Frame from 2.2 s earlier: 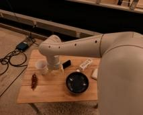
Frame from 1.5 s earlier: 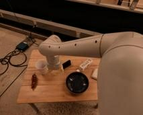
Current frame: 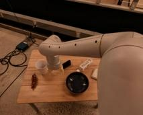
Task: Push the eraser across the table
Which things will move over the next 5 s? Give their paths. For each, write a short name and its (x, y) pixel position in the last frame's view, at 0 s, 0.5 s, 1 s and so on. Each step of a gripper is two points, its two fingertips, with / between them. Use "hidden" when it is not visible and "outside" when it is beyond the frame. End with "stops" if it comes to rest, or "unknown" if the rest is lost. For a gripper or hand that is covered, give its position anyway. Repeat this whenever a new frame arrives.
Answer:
black eraser: (65, 65) (65, 65) (65, 65) (65, 65) (65, 65) (65, 65) (64, 65) (63, 64) (63, 64) (63, 63) (61, 63)
robot's right gripper: (49, 76)/(63, 75) (55, 73)/(68, 71) (63, 70)/(75, 68) (64, 68)/(75, 66) (64, 68)/(75, 66) (64, 68)/(74, 66) (64, 67)/(74, 66) (64, 67)/(74, 66) (65, 68)/(75, 67) (66, 67)/(76, 66) (66, 65)/(75, 64)

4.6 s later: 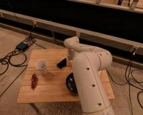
black eraser: (63, 63) (61, 63) (59, 62) (56, 63) (54, 63) (52, 64) (50, 64) stops
robot's right gripper: (66, 67)/(76, 66) (65, 65)/(75, 64) (61, 64)/(71, 63) (58, 62)/(68, 62) (56, 62)/(66, 61) (53, 62)/(63, 62) (50, 63)/(59, 62) (53, 61)/(63, 60) (59, 60)/(68, 59) (58, 64)/(68, 63) (57, 70)/(67, 68)

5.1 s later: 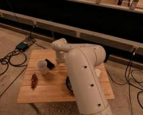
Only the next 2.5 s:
black eraser: (49, 64) (48, 63) (47, 63) (46, 62) (44, 61) (42, 60)
robot's right gripper: (56, 71)/(67, 69) (54, 71)/(64, 69) (52, 70)/(62, 67) (50, 68)/(60, 66) (47, 66)/(56, 63) (45, 65)/(54, 62)

